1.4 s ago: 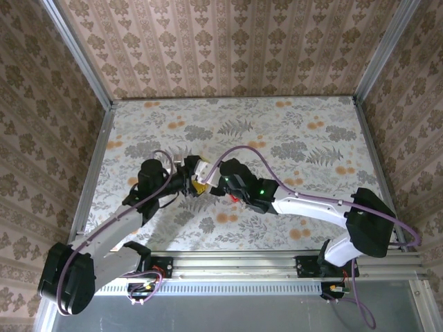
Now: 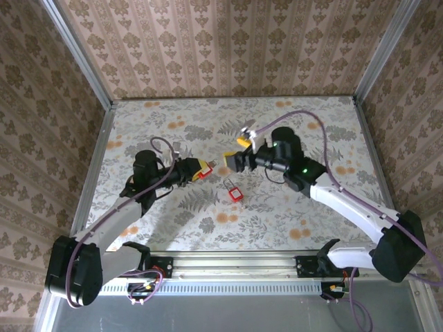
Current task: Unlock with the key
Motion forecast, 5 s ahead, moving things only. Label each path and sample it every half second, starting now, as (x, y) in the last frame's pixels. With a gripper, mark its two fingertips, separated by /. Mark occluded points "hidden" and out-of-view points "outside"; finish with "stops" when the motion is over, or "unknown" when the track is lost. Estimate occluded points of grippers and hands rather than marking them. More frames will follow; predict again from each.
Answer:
red padlock with key: (203, 174) (206, 174) (210, 175) (212, 176) (214, 177) (216, 179) (215, 181) (213, 184) (218, 181) (222, 178) (223, 178)
robot's left gripper: (205, 167)/(206, 165) (211, 168)/(212, 168) (215, 168)/(215, 168) (219, 169)/(219, 169) (221, 171)/(221, 172) (222, 172)/(222, 172) (222, 173)/(222, 174) (222, 170)/(221, 171) (209, 157)/(209, 157) (208, 171)/(220, 192) (214, 175)/(224, 201)
robot's right gripper: (224, 154)/(237, 141) (225, 152)/(230, 153) (228, 157)/(229, 158) (228, 160)/(229, 159) (228, 164)/(228, 164) (230, 167)/(230, 167) (229, 169)/(229, 169) (226, 172)/(226, 172) (227, 172)/(227, 172) (233, 166)/(233, 166) (233, 166)/(233, 166)

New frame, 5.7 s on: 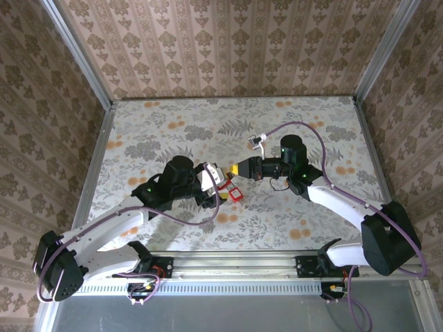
robot's left gripper: (218, 173)/(227, 194) (223, 176)/(228, 186) (225, 179)/(229, 189) (223, 185)/(226, 195) (227, 187)/(229, 198) (227, 187)/(230, 197) (224, 181)/(227, 191) (221, 175)/(223, 185) (224, 179)/(227, 188) (220, 180)/(224, 190) (228, 182)/(232, 192)
robot's right gripper: (230, 169)/(231, 169) (230, 169)/(230, 169) (230, 171)/(233, 171) (235, 179)/(239, 178) (234, 185)/(236, 184) (233, 186)/(233, 185) (231, 181)/(231, 181) (230, 178)/(230, 179) (235, 172)/(239, 183) (249, 173)/(255, 179) (235, 181)/(242, 181)

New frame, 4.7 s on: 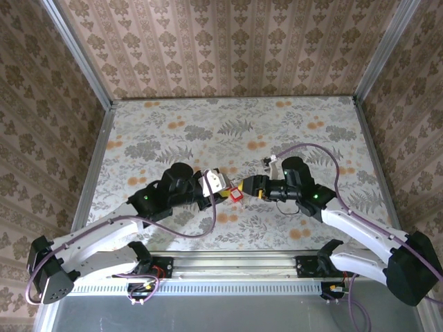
robot's left gripper: (224, 181)/(228, 191) (228, 181)/(232, 191) (229, 183)/(233, 193) (230, 184)/(234, 194) (229, 181)/(233, 191) (203, 170)/(210, 177) (196, 179)/(203, 186) (209, 191)/(216, 198) (218, 200)/(225, 206) (214, 194)/(221, 201) (195, 181)/(202, 187)
robot's right gripper: (239, 186)/(247, 189) (234, 179)/(242, 179) (237, 184)/(244, 183) (233, 187)/(240, 185) (231, 190)/(238, 187) (240, 190)/(250, 187) (239, 189)/(249, 186) (244, 190)/(253, 186) (245, 190)/(254, 187) (247, 190)/(256, 187) (251, 190)/(259, 187)

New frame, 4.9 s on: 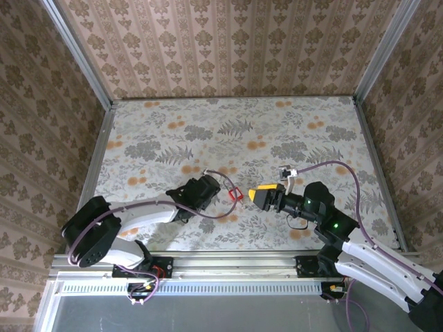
robot's left gripper: (197, 183)/(204, 188) (204, 182)/(210, 188) (218, 194)/(224, 201) (226, 208)/(229, 217) (228, 209)/(232, 220) (216, 188)/(226, 210) (169, 174)/(192, 177) (169, 178)/(192, 179) (174, 176)/(196, 175) (194, 182)/(204, 172) (194, 178)/(203, 166)
robot's right gripper: (250, 191)/(258, 187) (254, 189)/(262, 186) (256, 190)/(264, 187) (257, 188)/(265, 185) (260, 187)/(268, 185) (256, 178)/(267, 181) (228, 190)/(244, 188) (228, 195)/(242, 188) (234, 195)/(240, 191) (239, 188)/(244, 183) (243, 184)/(249, 179)

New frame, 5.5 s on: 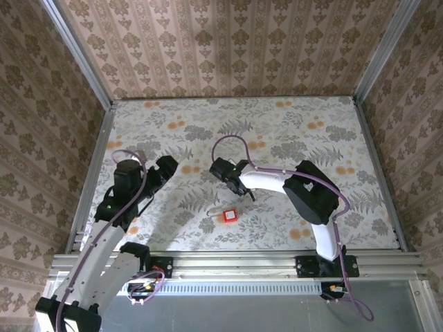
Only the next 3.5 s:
robot's left gripper: (164, 174)/(175, 161) (160, 178)/(172, 165) (156, 179)/(170, 166) (155, 178)/(168, 166) (154, 178)/(168, 167) (152, 179)/(168, 166) (141, 172)/(163, 165) (134, 162)/(158, 163)
robot's right gripper: (246, 183)/(251, 178) (240, 191)/(245, 185) (231, 201)/(234, 194) (229, 200)/(230, 193) (228, 203)/(227, 192) (230, 199)/(232, 174) (274, 155)/(299, 150) (296, 164)/(319, 165)

